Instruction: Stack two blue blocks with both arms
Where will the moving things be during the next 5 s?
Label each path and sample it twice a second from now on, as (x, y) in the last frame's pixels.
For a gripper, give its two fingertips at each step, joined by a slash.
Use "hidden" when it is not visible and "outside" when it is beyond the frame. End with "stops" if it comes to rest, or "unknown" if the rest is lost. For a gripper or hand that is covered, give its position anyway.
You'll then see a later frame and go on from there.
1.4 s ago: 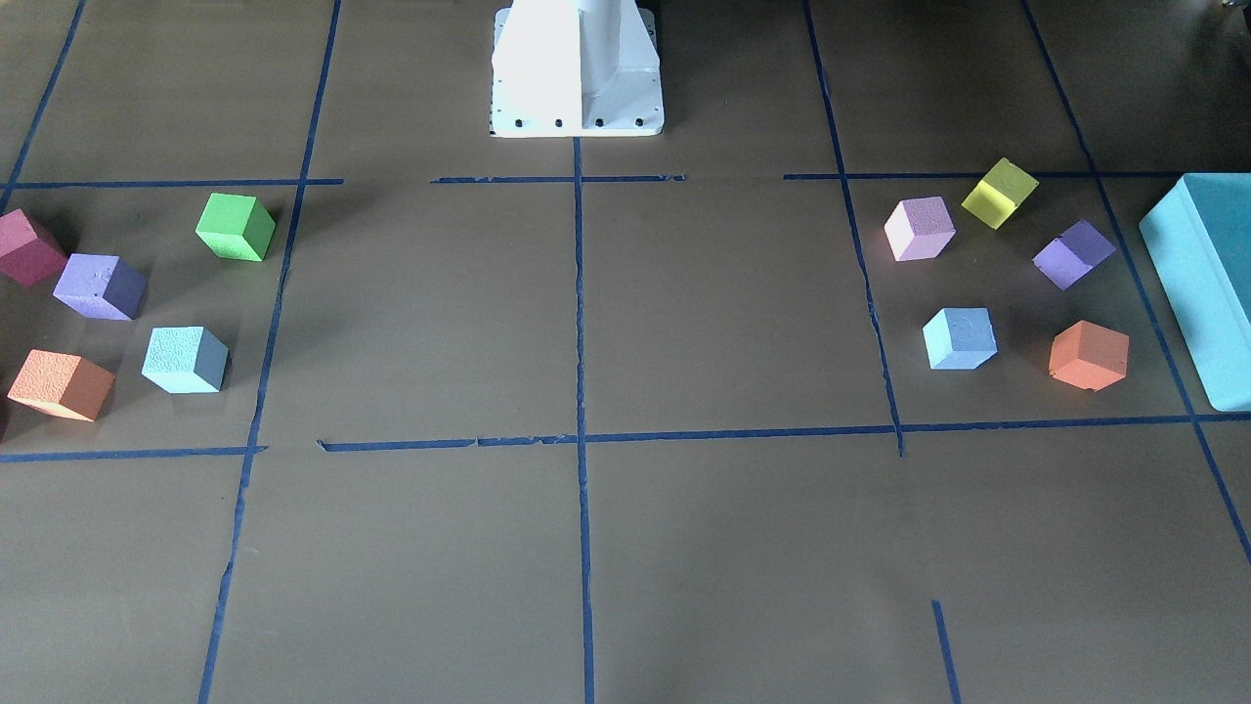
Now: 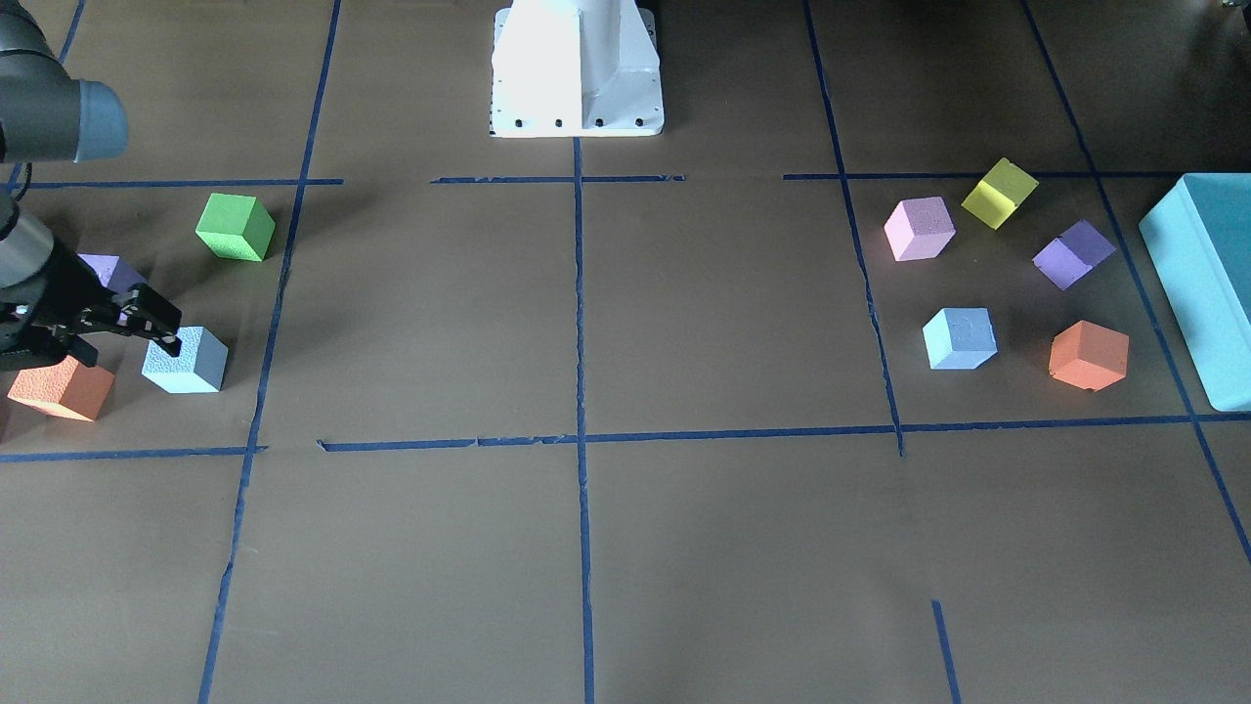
light blue block: (186, 360) (186, 360) (186, 360) (186, 360) (188, 360) (189, 360) (277, 355) (422, 325) (518, 305) (546, 314) (574, 322)
robot's right gripper: (173, 352)/(94, 362) (226, 347)/(151, 356) (225, 347)/(150, 355) (222, 345)/(145, 353) (216, 350)/(140, 356) (225, 354)/(159, 359) (268, 351)/(221, 357) (473, 315)/(427, 318) (553, 289)/(509, 292) (575, 301)/(533, 303) (597, 316)/(555, 316)

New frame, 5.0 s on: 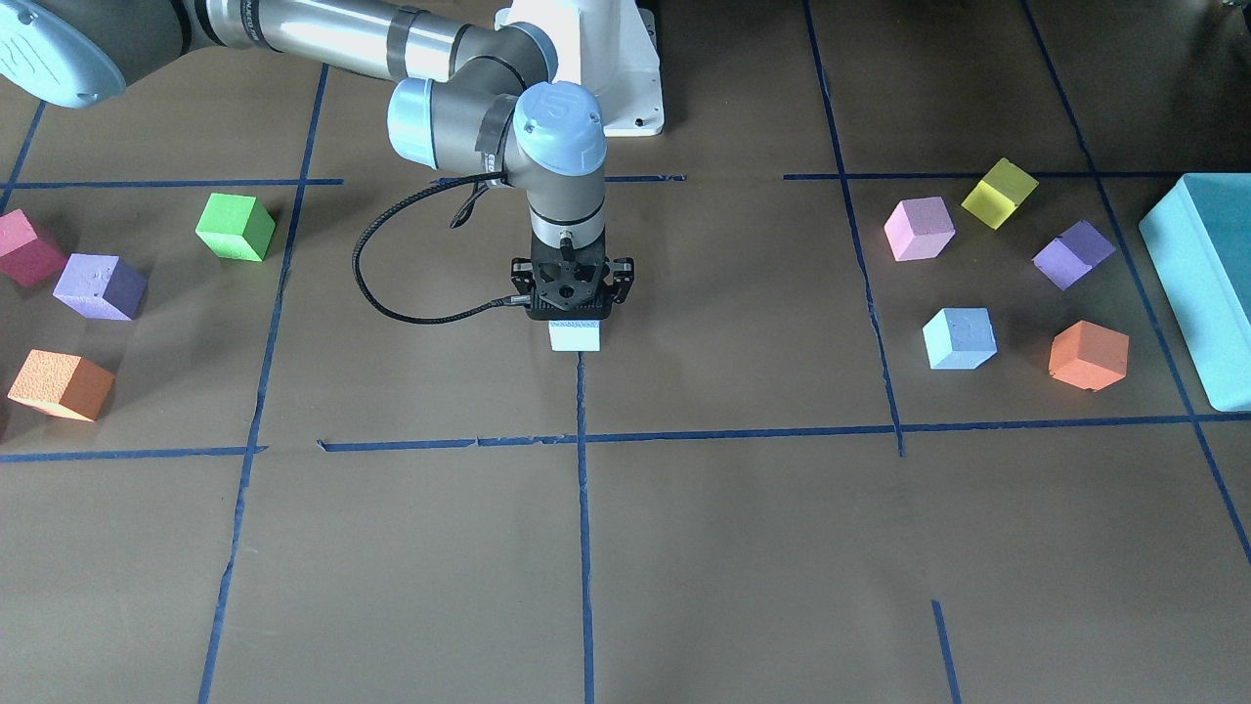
light blue block: (960, 338) (960, 338) (960, 338) (960, 338) (960, 338) (960, 338) (953, 339) (926, 346) (826, 344) (690, 324) (590, 308)
robot's left gripper: outside outside outside/(1221, 256) (1119, 298)/(1047, 295) (1039, 310)/(971, 310) (1009, 335)/(943, 335) (982, 340)/(920, 338) (953, 348)/(912, 345) (829, 357)/(788, 353) (655, 318)/(613, 313) (611, 309)/(571, 305)
robot's right gripper: (598, 316)/(556, 317) (607, 324)/(536, 325) (371, 303)/(278, 316) (11, 225)/outside outside stops

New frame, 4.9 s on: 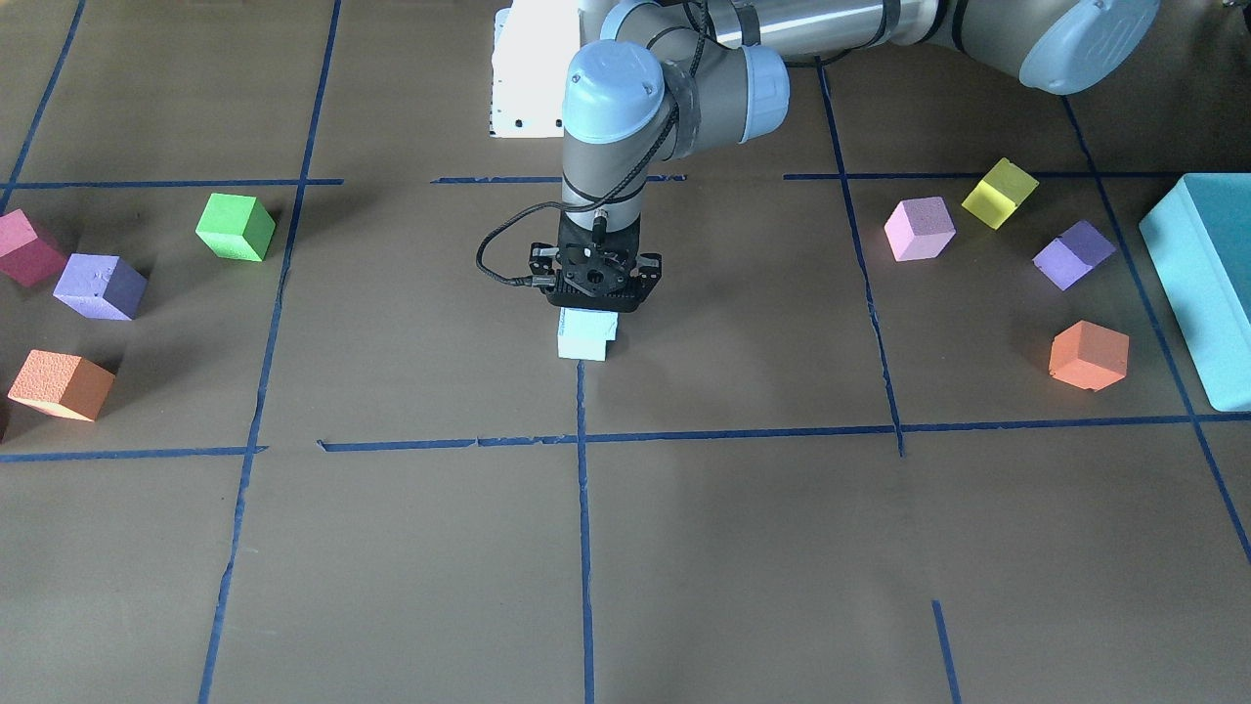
robot's left gripper: (613, 311)/(572, 307) (609, 306)/(570, 302) (613, 308)/(567, 303) (626, 305)/(553, 297) (850, 316)/(772, 299) (1245, 296)/(1153, 273) outside outside outside outside outside

